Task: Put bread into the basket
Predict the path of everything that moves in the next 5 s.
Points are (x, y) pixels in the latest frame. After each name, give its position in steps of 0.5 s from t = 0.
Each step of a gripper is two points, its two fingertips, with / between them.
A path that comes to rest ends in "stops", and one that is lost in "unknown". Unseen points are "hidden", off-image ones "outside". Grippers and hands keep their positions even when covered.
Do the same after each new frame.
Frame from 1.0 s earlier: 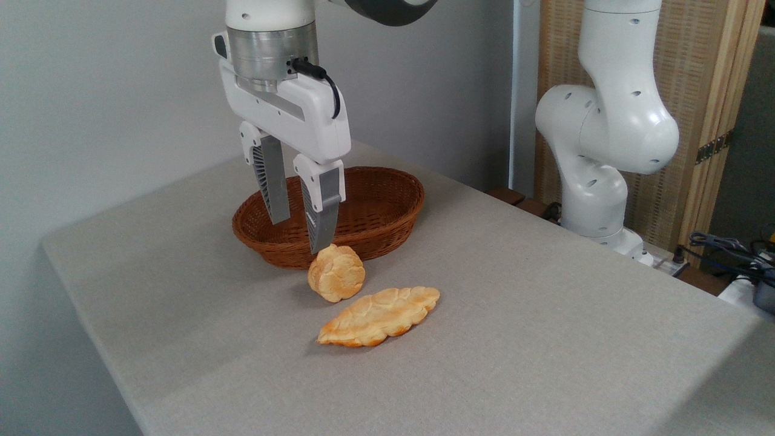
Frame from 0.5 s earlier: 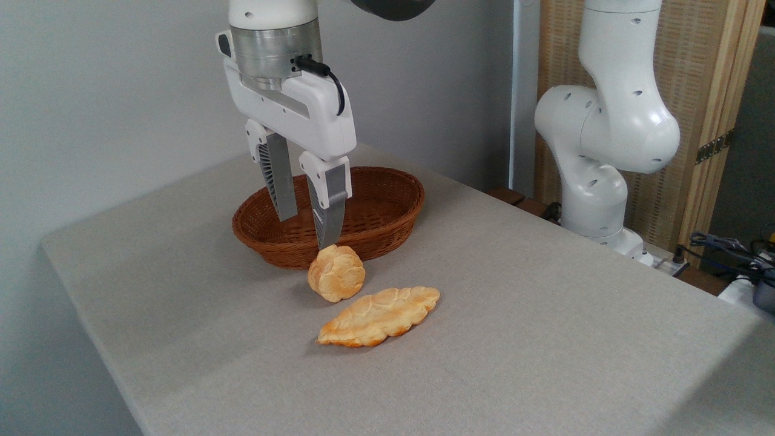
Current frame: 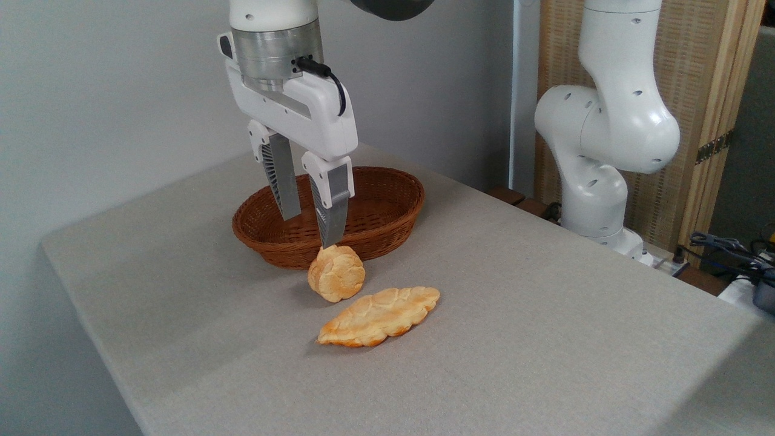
robot gripper: (292, 217)/(331, 245) (292, 217)/(331, 245) (293, 217)/(331, 246) (294, 217)/(332, 245) (300, 220)/(336, 249) (307, 224)/(340, 253) (313, 230)/(343, 259) (315, 244)/(345, 273) (317, 250)/(346, 279) stops

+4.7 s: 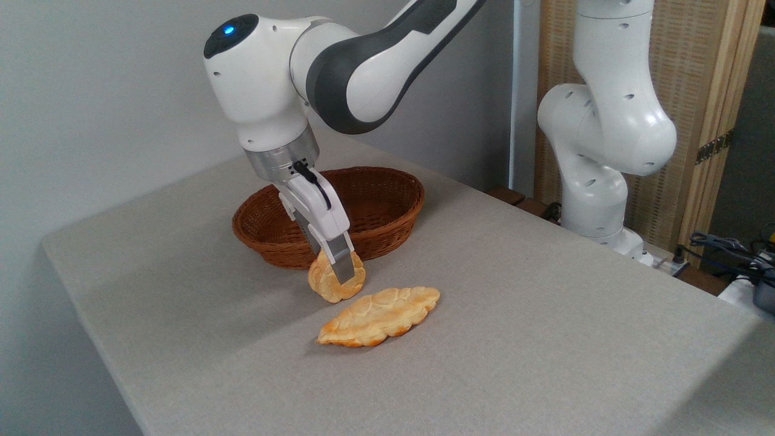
round bread roll: (337, 274) (334, 271) (331, 268) (328, 265) (314, 228) (316, 202) (323, 199) (327, 205) (332, 210) stops
robot gripper: (318, 253)/(348, 281) (318, 252)/(343, 276) (317, 250)/(338, 270) (316, 248)/(333, 265) (304, 210)/(320, 228) (308, 185)/(322, 202) (313, 183)/(326, 199) (315, 187)/(328, 203) (317, 191)/(330, 208) (303, 191)/(323, 212) (285, 188)/(314, 216)

